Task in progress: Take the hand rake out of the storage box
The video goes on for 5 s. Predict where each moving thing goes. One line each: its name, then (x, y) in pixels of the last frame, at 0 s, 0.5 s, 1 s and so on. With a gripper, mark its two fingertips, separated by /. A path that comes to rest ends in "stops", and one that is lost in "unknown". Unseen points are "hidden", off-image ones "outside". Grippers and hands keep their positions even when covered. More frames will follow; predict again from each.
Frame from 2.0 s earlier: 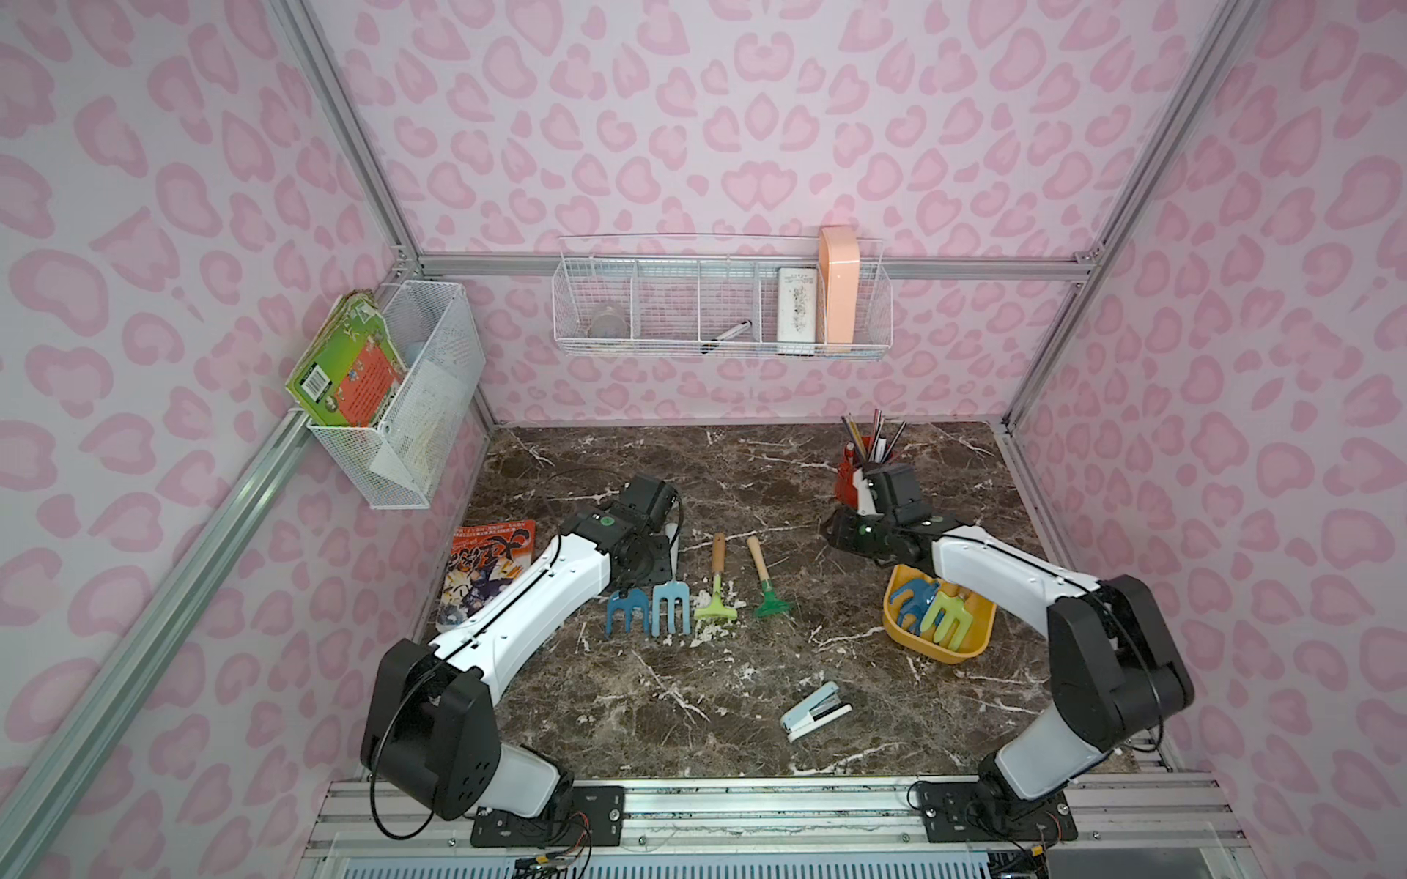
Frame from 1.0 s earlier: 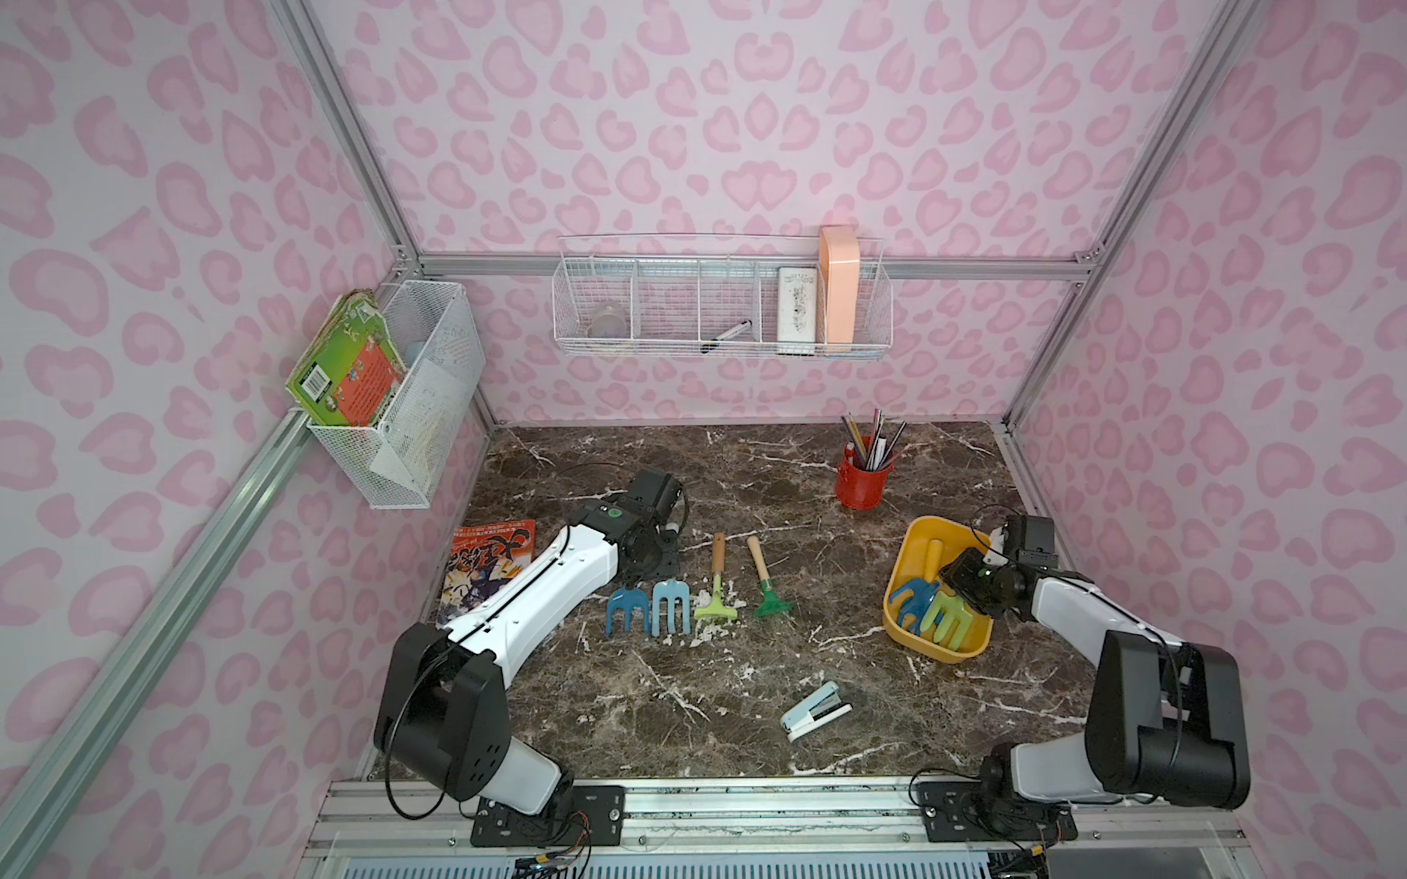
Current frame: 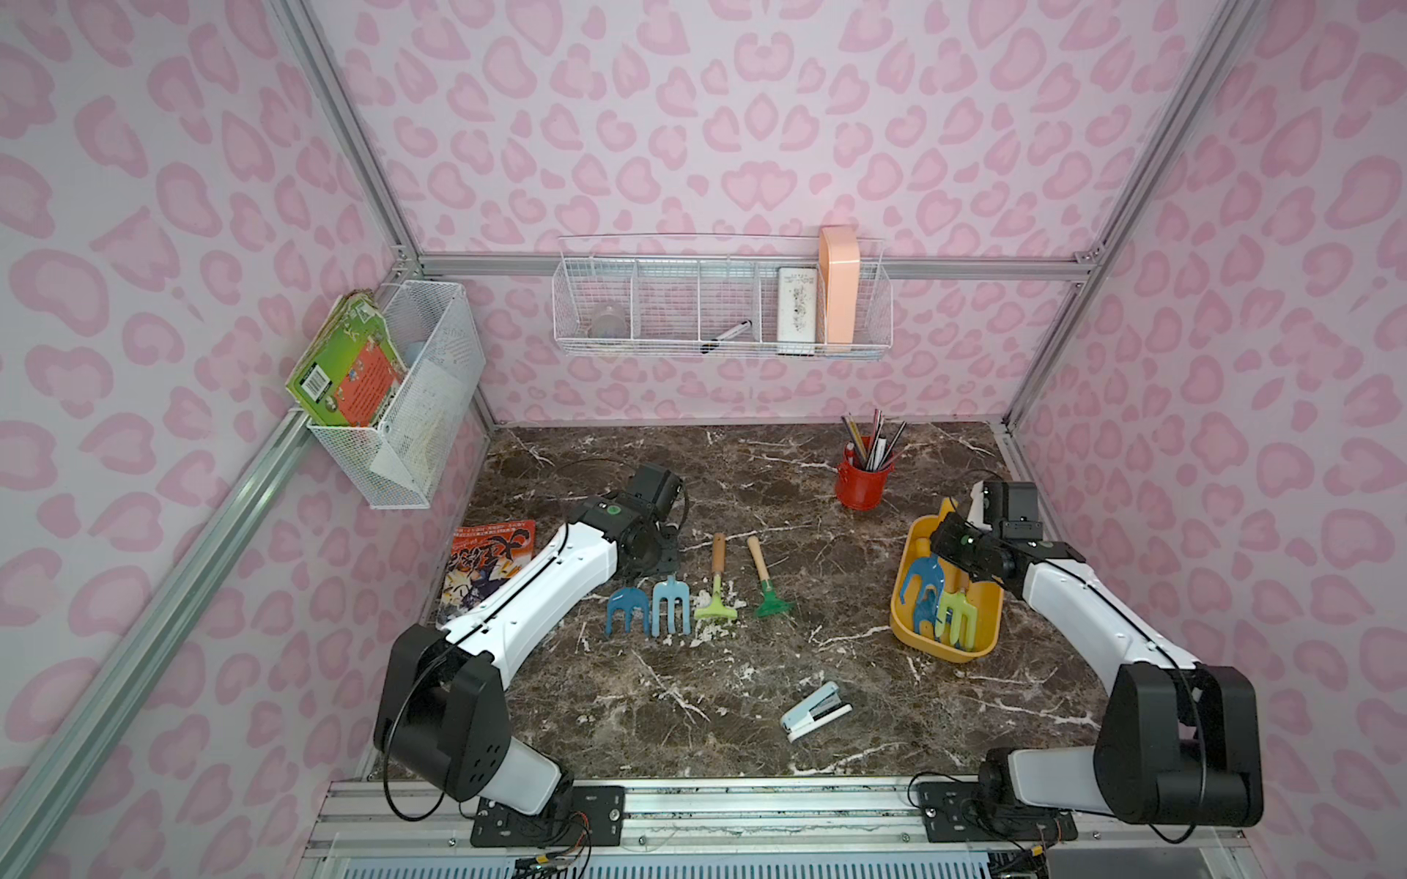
blue hand rake with yellow handle: (930, 554) (849, 557) (822, 561) (811, 563) stops
robot's right gripper: (932, 536)/(939, 540) (836, 538)/(844, 538) (806, 545)/(813, 545) (794, 546)/(801, 545) (792, 549)/(800, 549) (798, 551)/(806, 551) (798, 552)/(809, 553) (812, 551)/(834, 554) (907, 564)/(928, 571) (920, 575)/(938, 580) (934, 565)/(942, 566)

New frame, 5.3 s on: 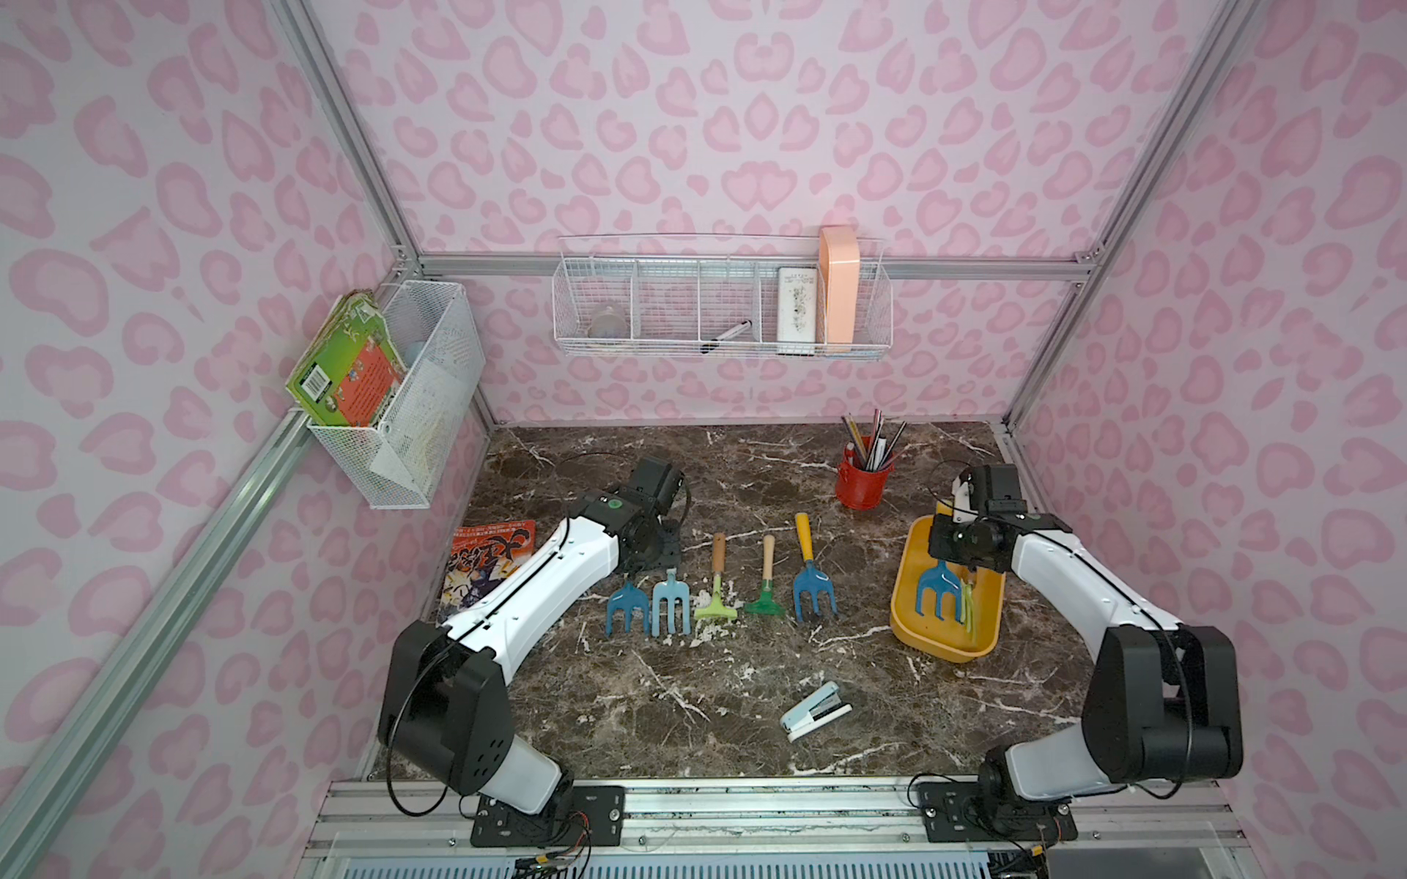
blue hand rake with yellow handle: (941, 565) (887, 557) (862, 543) (853, 551) (858, 565) stops
light green fork with wooden handle: (970, 596) (943, 594) (932, 593) (932, 593) (936, 592) stops
robot's right gripper: (935, 542)/(943, 544) (868, 532)/(876, 533) (856, 538)/(863, 539) (838, 525)/(845, 526) (860, 552)/(867, 554) (849, 559)/(857, 560) (853, 561)/(861, 562) (851, 559)/(859, 560) (845, 550)/(862, 552) (931, 554)/(951, 564) (939, 574)/(958, 584)

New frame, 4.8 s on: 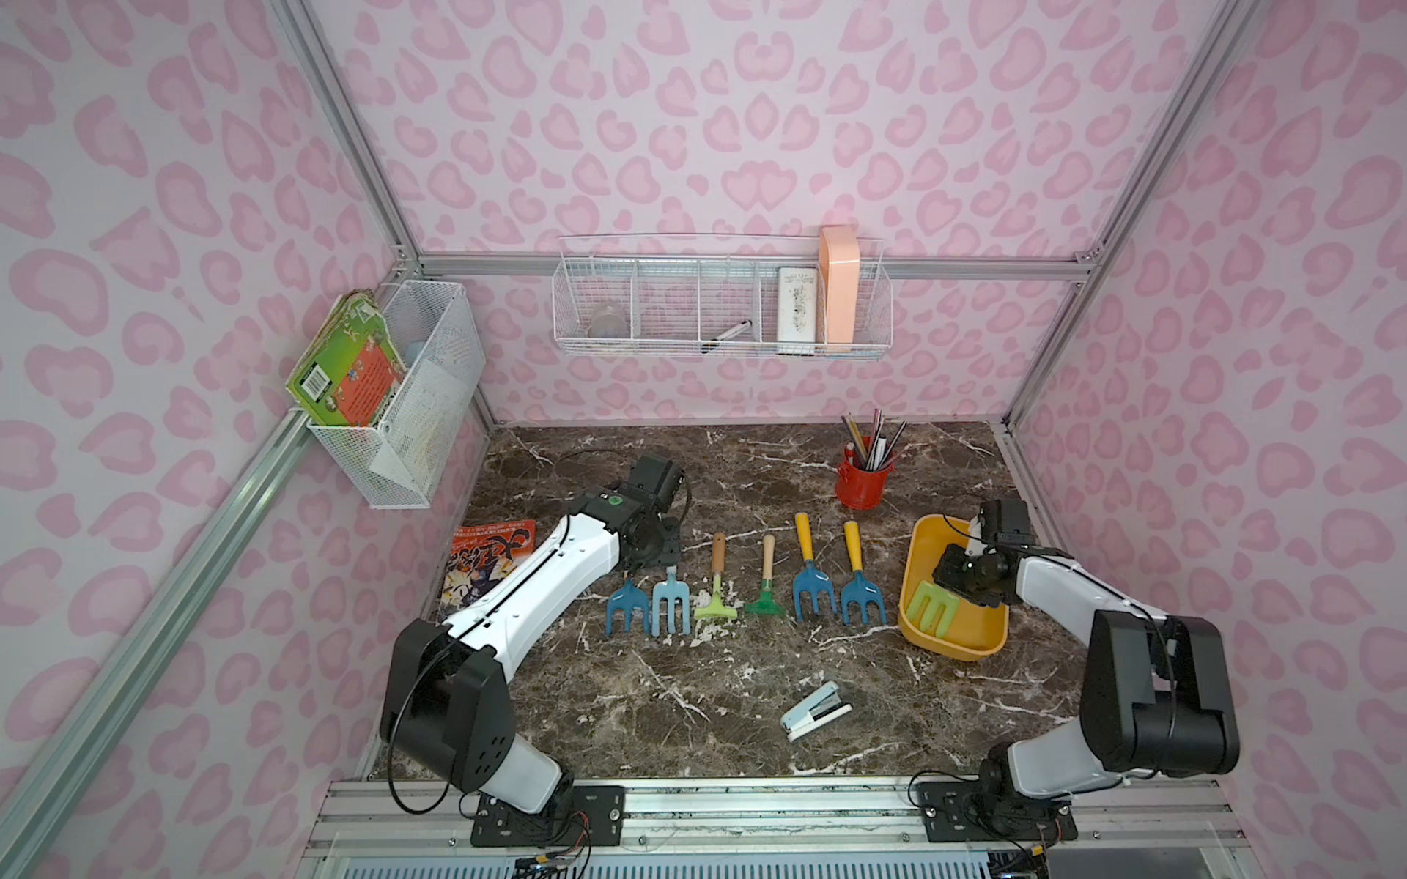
yellow storage box: (954, 589) (954, 589) (972, 591) (991, 593) stops
light green fork with wooden handle: (941, 591) (954, 589) (972, 583) (989, 576) (965, 552) (915, 547) (910, 560) (906, 571) stops
robot's left gripper: (644, 554)/(666, 552) (647, 554)/(668, 552) (650, 549)/(671, 546) (652, 548)/(673, 546) (651, 547)/(673, 545) (649, 547)/(670, 545) (648, 546)/(669, 544) (644, 543)/(666, 542) (641, 541)/(662, 539) (614, 534)/(637, 531) (615, 532)/(637, 529)
robot's right gripper: (935, 573)/(955, 584) (952, 572)/(959, 575) (987, 582)/(996, 585) (1014, 573)/(1023, 576) (958, 531)/(967, 533) (905, 531)/(913, 532) (899, 544)/(907, 545) (895, 557)/(902, 558) (888, 553)/(908, 555) (904, 525)/(947, 531) (943, 546)/(969, 556)

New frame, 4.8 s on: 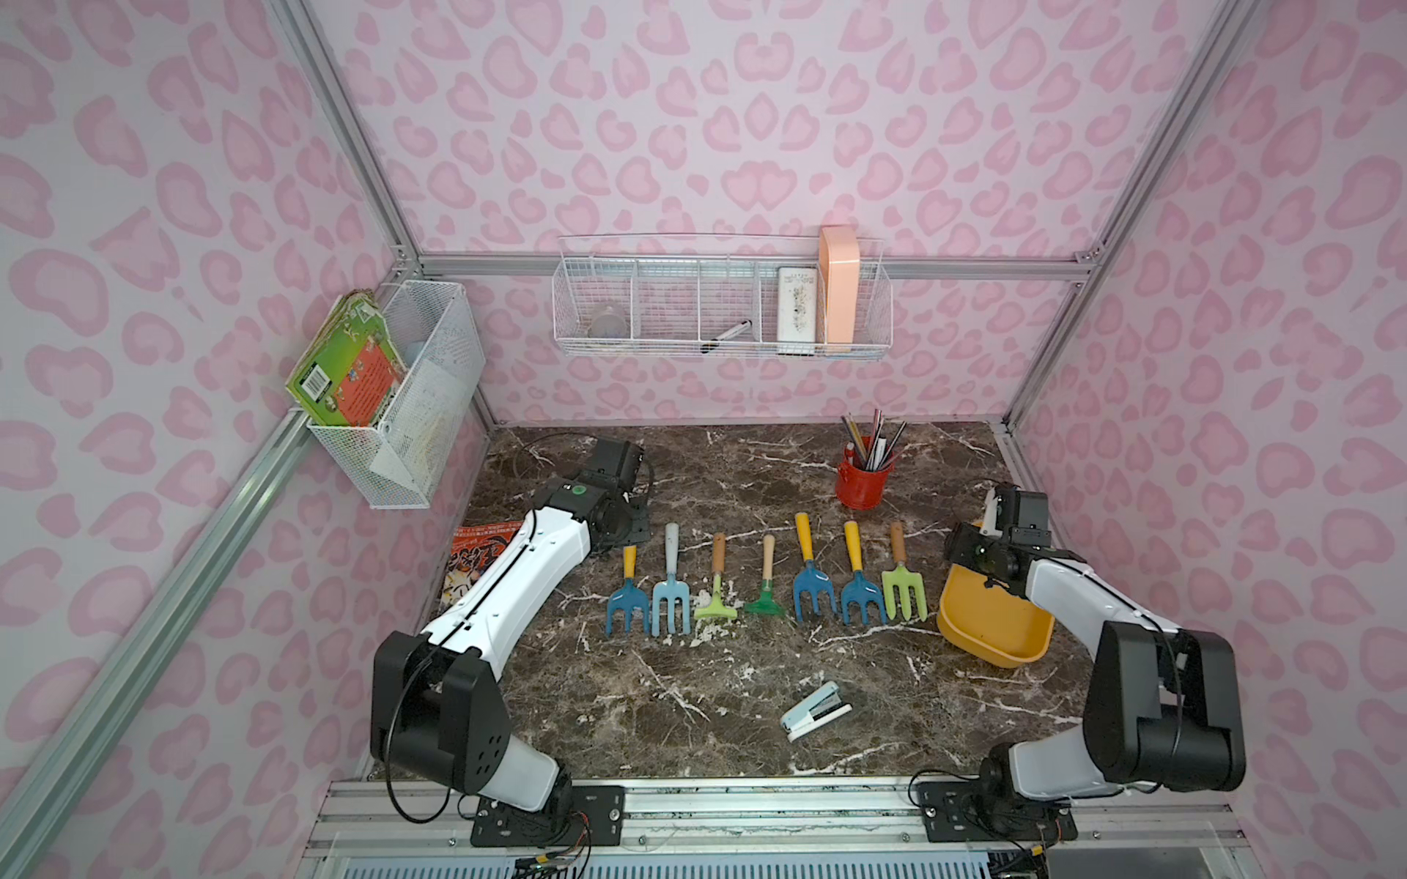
yellow storage box: (998, 593) (1000, 587) (1005, 552) (981, 530) stops
robot's left gripper: (613, 531)/(636, 528) (616, 529)/(638, 525) (623, 525)/(645, 521) (616, 521)/(638, 517) (588, 523)/(622, 516) (545, 542)/(599, 530) (552, 540)/(606, 538) (557, 550)/(609, 550) (564, 542)/(615, 543) stops
robot's right gripper: (946, 540)/(979, 553) (952, 541)/(959, 544) (949, 517)/(952, 517) (919, 516)/(938, 515) (897, 518)/(936, 513) (951, 538)/(997, 543) (942, 551)/(986, 553) (941, 539)/(987, 540) stops

